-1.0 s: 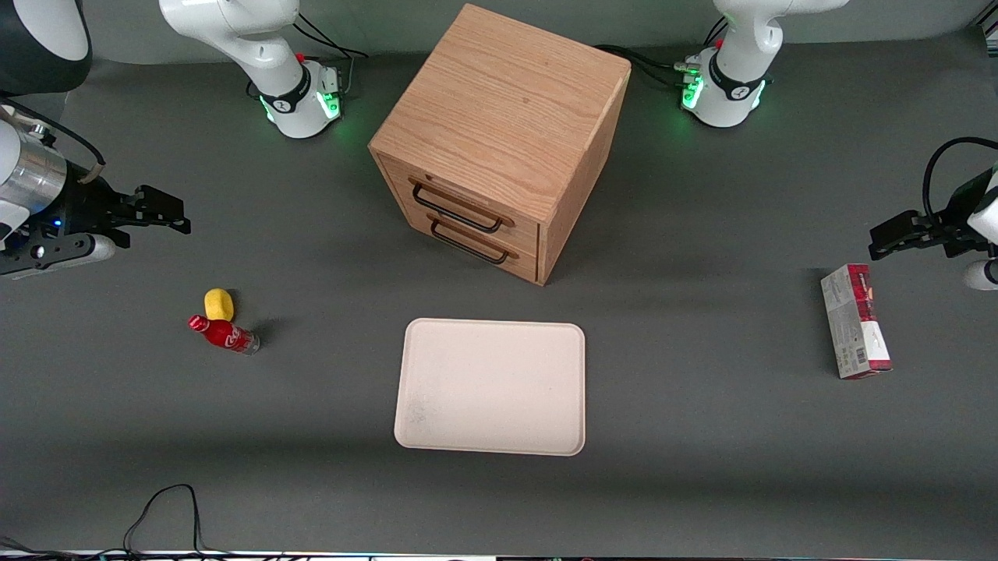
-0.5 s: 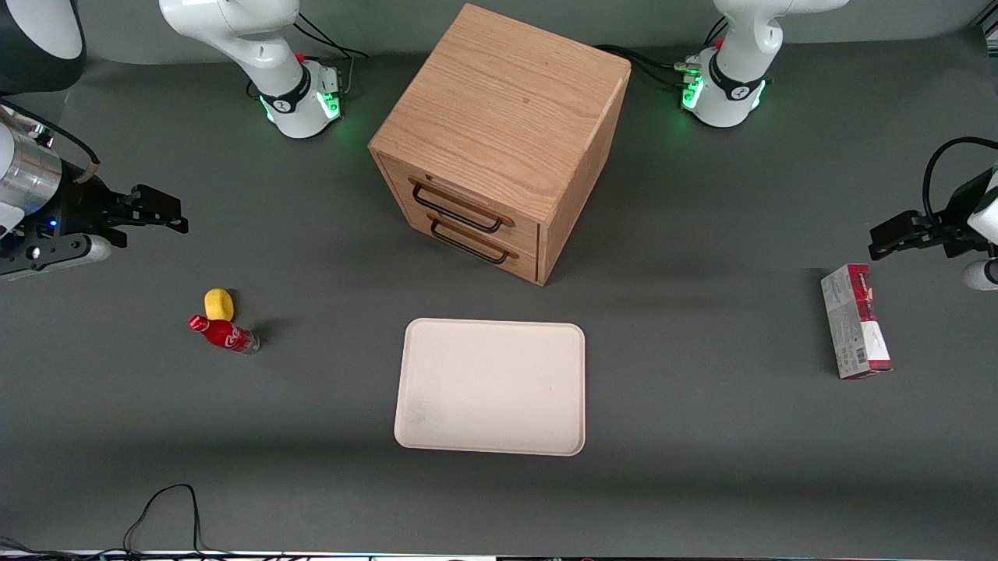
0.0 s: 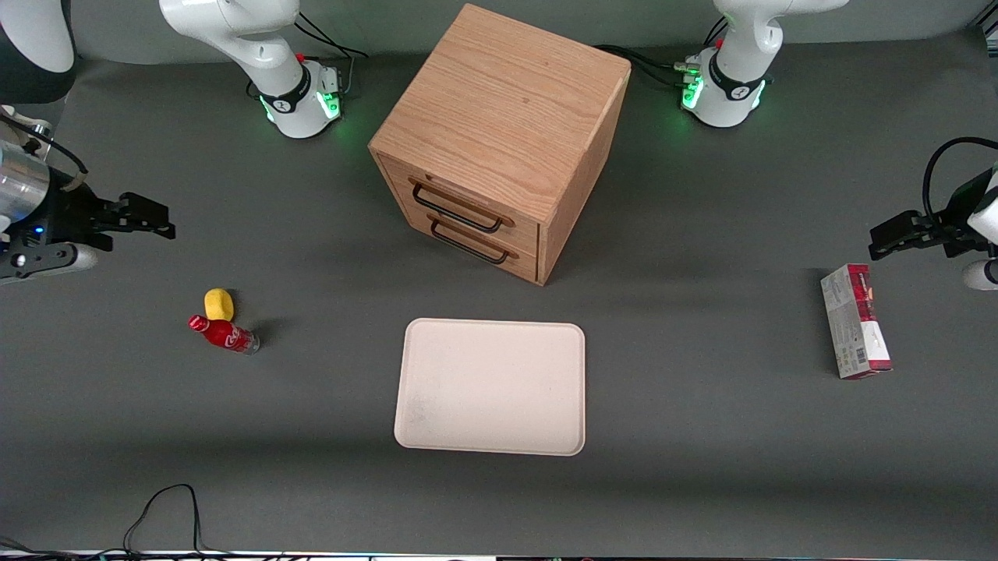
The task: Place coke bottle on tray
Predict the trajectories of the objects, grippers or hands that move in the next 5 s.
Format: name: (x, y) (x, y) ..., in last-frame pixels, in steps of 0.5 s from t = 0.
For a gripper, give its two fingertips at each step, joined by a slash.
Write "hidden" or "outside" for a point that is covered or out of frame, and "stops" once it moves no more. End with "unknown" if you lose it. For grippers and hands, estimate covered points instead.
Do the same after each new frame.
red coke bottle: (226, 335) (226, 335) (226, 335) (226, 335) (226, 335) (226, 335) (226, 335) (226, 335) (226, 335) (218, 329) (193, 310)
gripper: (115, 245)/(172, 233) (44, 272)/(106, 261) (39, 276)/(102, 265) (76, 299)/(134, 286) (131, 326)/(181, 315) (164, 335)/(210, 325) (174, 333)/(219, 323) (178, 331)/(222, 322) (193, 329)/(211, 326) (195, 328)/(210, 325) (168, 311)/(184, 309)

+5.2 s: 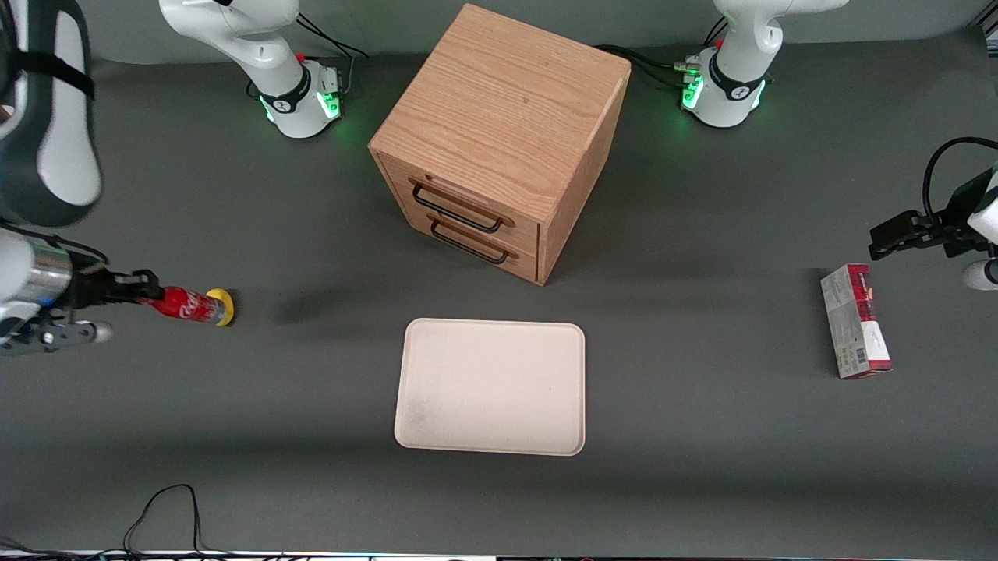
red coke bottle: (186, 304) (168, 289) (292, 337) (389, 369) (414, 393) (415, 410) stops
gripper: (143, 298)/(161, 295) (121, 282)/(140, 280) (257, 334)/(274, 335) (361, 358)/(377, 362) (391, 380)/(406, 385) (393, 396)/(408, 401) (389, 396)/(413, 404) (377, 392)/(422, 406) (377, 392)/(422, 406) (374, 387)/(419, 403) (279, 359)/(333, 363)

